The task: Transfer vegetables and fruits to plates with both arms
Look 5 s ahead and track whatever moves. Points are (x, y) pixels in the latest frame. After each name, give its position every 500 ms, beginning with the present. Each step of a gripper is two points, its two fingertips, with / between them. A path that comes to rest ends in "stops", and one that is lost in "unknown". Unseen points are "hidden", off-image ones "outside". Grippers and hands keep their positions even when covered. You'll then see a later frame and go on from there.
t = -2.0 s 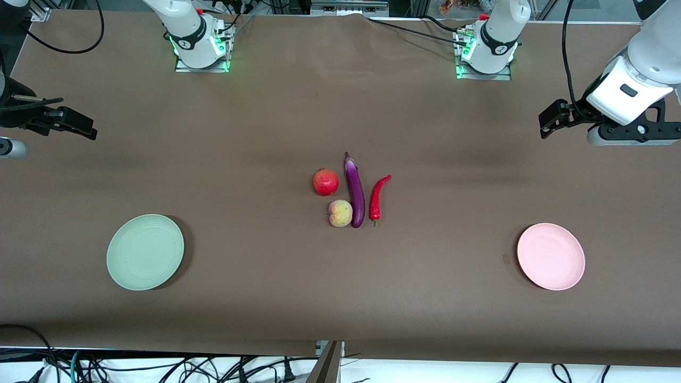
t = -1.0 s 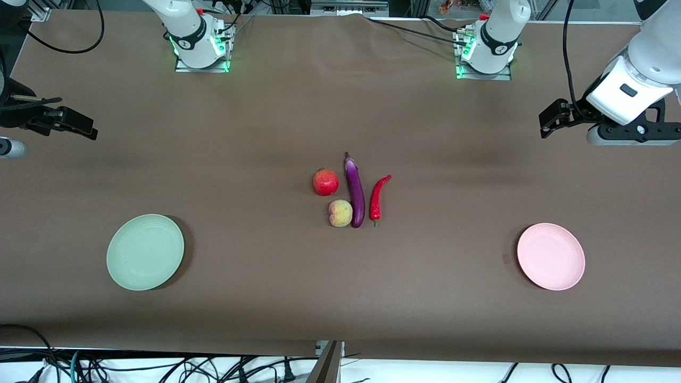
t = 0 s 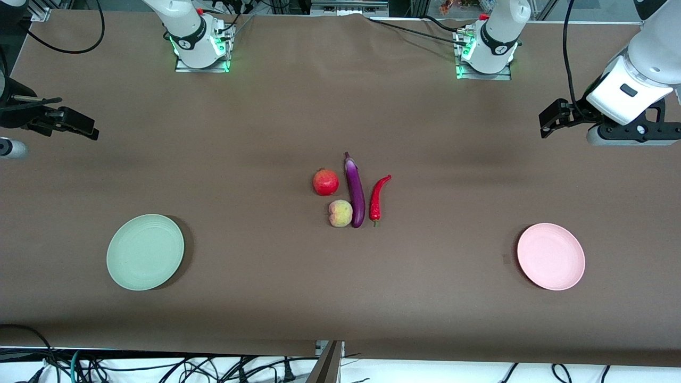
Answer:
red chili pepper: (378, 198) (378, 198) (378, 198) (378, 198) (378, 198) (378, 198) (378, 198) (379, 199) (399, 204) (467, 220) (548, 243)
robot's left gripper: (544, 134)/(588, 134) (544, 134)/(588, 134) (543, 132)/(587, 132) (514, 141)/(553, 143) (442, 160)/(476, 167) (386, 177)/(414, 187) (373, 178)/(394, 186) (375, 184)/(383, 187) (384, 188)/(390, 190) (459, 201)/(465, 203) (543, 219)/(549, 221)
robot's right gripper: (52, 132)/(94, 136) (52, 132)/(94, 136) (52, 133)/(95, 137) (54, 135)/(96, 138) (74, 151)/(114, 153) (143, 185)/(179, 183) (188, 198)/(218, 196) (251, 201)/(280, 202) (286, 197)/(314, 199) (304, 192)/(331, 196) (312, 186)/(339, 189)

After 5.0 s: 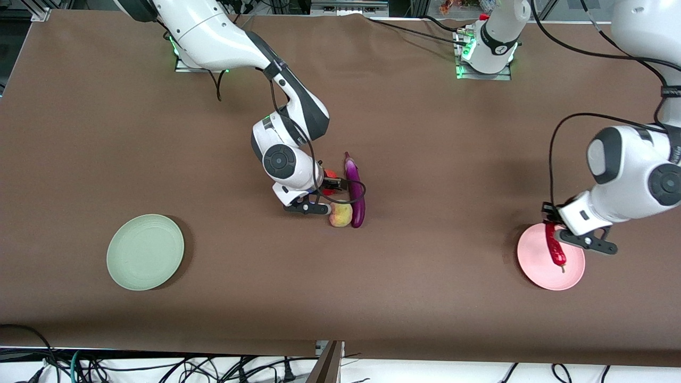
red chili pepper: (553, 245) (561, 261) (551, 260) stops
red pomegranate: (326, 182) (329, 182) (328, 182) (331, 181) (330, 181) (330, 182) (329, 183) (327, 184) (317, 187) (248, 206) (162, 221)
robot's left gripper: (545, 220)/(552, 222) (554, 242)/(561, 244) (547, 245)/(558, 249) (548, 244)/(578, 255) (516, 212)/(548, 224) (484, 203)/(516, 214) (487, 204)/(519, 214) (486, 204)/(518, 214) (473, 199)/(505, 210) (433, 177)/(463, 189) (358, 166)/(387, 172)
robot's right gripper: (312, 186)/(339, 189) (314, 187)/(336, 189) (315, 189)/(334, 190) (312, 193)/(315, 194) (316, 186)/(332, 187) (314, 182)/(341, 184) (314, 182)/(342, 182) (315, 184)/(339, 184) (310, 189)/(334, 189) (231, 209)/(257, 208) (145, 224)/(170, 219)

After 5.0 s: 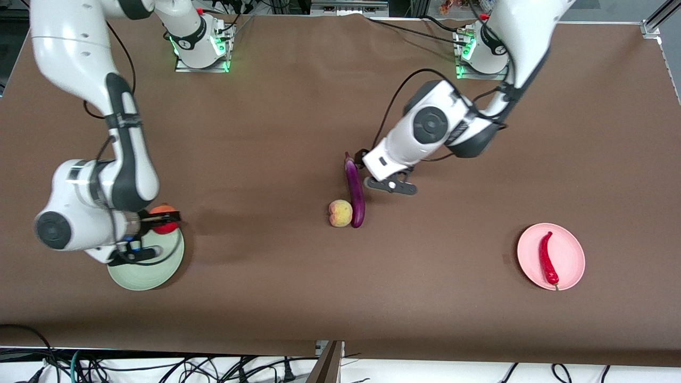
purple eggplant: (354, 190) (354, 190) (354, 190) (387, 206) (459, 230) (525, 249) (537, 235) (544, 243) stops
red pomegranate: (163, 219) (154, 238) stops
yellow-pink peach: (340, 214) (340, 214) (340, 214) (338, 213) (348, 216) (347, 216) (347, 216) (347, 216) (347, 216) (343, 218) (314, 225)
robot's left gripper: (361, 166)/(390, 172) (353, 184)/(380, 188) (346, 182)/(366, 185) (374, 201)/(386, 201) (443, 219)/(455, 217) (520, 238)/(533, 239) (530, 227)/(542, 227) (536, 235)/(547, 235) (532, 238)/(555, 238) (534, 241)/(566, 242) (539, 233)/(574, 234)
robot's right gripper: (150, 223)/(175, 218) (141, 241)/(166, 236) (137, 246)/(166, 239) (174, 242)/(202, 238) (235, 232)/(263, 234) (303, 223)/(331, 229) (335, 212)/(361, 217) (331, 215)/(358, 219) (332, 213)/(359, 217) (335, 217)/(358, 220) (322, 223)/(346, 227)

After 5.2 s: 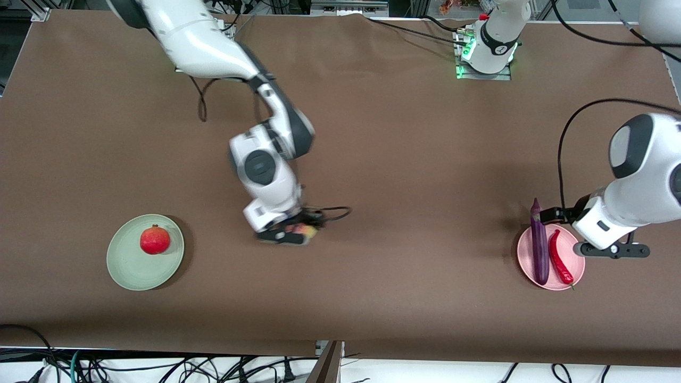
yellow-pink peach: (304, 228) (186, 240) (129, 238) (114, 241) (122, 246) stops
robot's left gripper: (544, 221)/(581, 222) (553, 183)/(596, 185) (558, 135)/(605, 135) (550, 125)/(593, 125) (552, 120)/(594, 122) (553, 127)/(595, 128) (560, 128)/(604, 129) stops
robot's right gripper: (291, 225)/(317, 228) (170, 240)/(196, 236) (115, 242)/(141, 231) (95, 242)/(119, 230) (106, 253)/(134, 240) (87, 244)/(117, 229) (88, 204)/(121, 198) (70, 151)/(112, 153) (67, 129)/(109, 131) (50, 119)/(93, 122) (62, 121)/(105, 125)

